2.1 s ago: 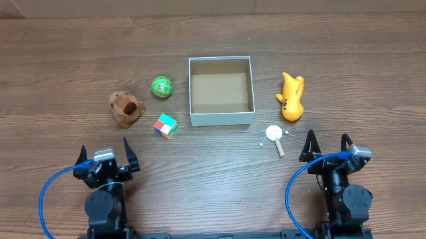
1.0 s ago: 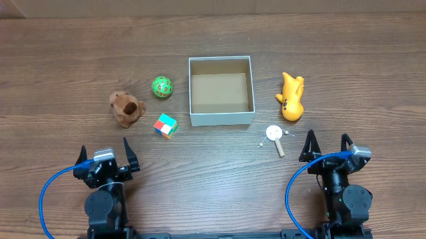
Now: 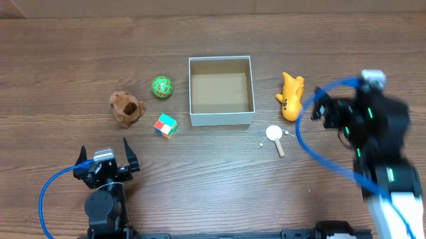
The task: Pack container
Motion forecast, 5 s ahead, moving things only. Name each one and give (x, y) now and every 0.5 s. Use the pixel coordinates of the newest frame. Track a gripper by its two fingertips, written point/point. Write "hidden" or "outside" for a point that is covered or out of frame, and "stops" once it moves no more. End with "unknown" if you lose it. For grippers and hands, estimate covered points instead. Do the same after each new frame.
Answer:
yellow rubber animal toy: (291, 97) (291, 97) (291, 97) (291, 97) (291, 97) (292, 97) (296, 86) (276, 78) (241, 74) (235, 82) (234, 90)
robot's right gripper: (317, 90)/(357, 91) (286, 90)/(316, 89) (291, 84)/(319, 83) (285, 86)/(314, 85) (279, 95)/(307, 95) (290, 95)/(303, 95) (296, 95)/(299, 95) (281, 56)/(284, 56) (239, 71)/(242, 70) (233, 77)/(236, 76) (235, 86)/(237, 86)

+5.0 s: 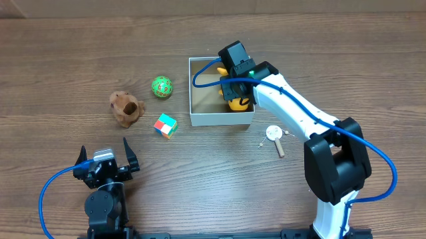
robot's left gripper: (86, 147)/(123, 140) (86, 147)/(123, 140) (86, 147)/(123, 140) (86, 147)/(123, 140) (86, 147)/(123, 140) (86, 147)/(123, 140) (86, 147)/(123, 140) (86, 147)/(123, 140) (85, 146)/(123, 139) (108, 131)/(146, 136) (130, 121)/(164, 131)
robot's right gripper: (235, 86)/(237, 86) (227, 88)/(247, 83) (237, 69)/(261, 64) (307, 69)/(337, 72) (335, 70)/(372, 81) stops

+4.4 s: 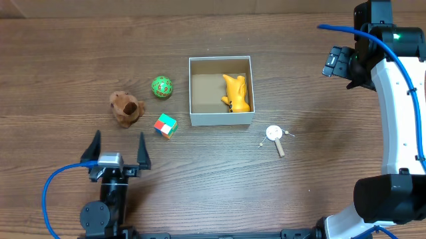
brown plush animal: (126, 109) hidden hidden hidden hidden hidden hidden hidden hidden (172, 44) (209, 55)
robot's left gripper: (101, 132)/(141, 134) (126, 126)/(160, 135) (124, 84)/(163, 94) (129, 87)/(165, 94) (102, 112)/(137, 104) (108, 110)/(137, 96) (116, 120)/(135, 105) (123, 107)/(124, 105) (119, 92)/(119, 92) (168, 51)/(168, 51) (225, 63)/(225, 63)

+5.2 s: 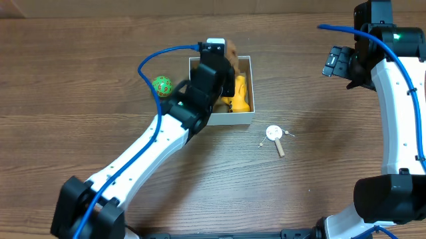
brown plush animal: (223, 59) hidden hidden hidden hidden (204, 83) stops
robot's left gripper: (222, 66)/(222, 66) (214, 72)/(215, 72) (203, 73)/(206, 73) (199, 72)/(213, 71) (203, 68)/(219, 67) (171, 72)/(206, 73) (145, 107)/(182, 109) (153, 126)/(182, 132) (143, 116)/(174, 124) (151, 116)/(177, 126) (156, 123)/(177, 132)

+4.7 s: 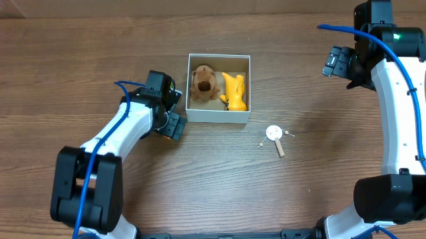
multicolored puzzle cube: (166, 125) (165, 124) (164, 122) (169, 108) (201, 83) (207, 103) stops
robot's left gripper: (153, 121)/(179, 131) (157, 122)/(176, 130) (160, 124)/(173, 129) (159, 99)/(174, 105) (189, 68)/(205, 77) (210, 67)/(227, 78) (172, 61)/(193, 66) (145, 68)/(172, 64) (151, 84)/(178, 80) (152, 86)/(176, 82) (148, 86)/(174, 82)

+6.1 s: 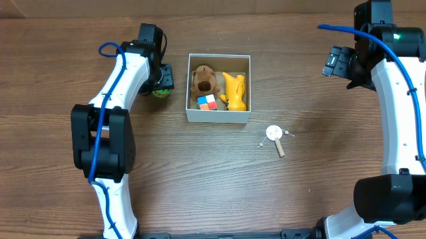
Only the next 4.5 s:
green patterned ball: (160, 87) (174, 72) (188, 57) (217, 66) (227, 75) (225, 86) (223, 90) stops
robot's left gripper: (153, 87)/(168, 85) (154, 86)/(165, 85) (170, 49)/(183, 48) (214, 61)/(228, 63) (221, 71)/(234, 72) (217, 73)/(240, 76) (225, 74)/(246, 78) (254, 99)/(275, 109) (170, 64)/(197, 62) (138, 65)/(170, 58)

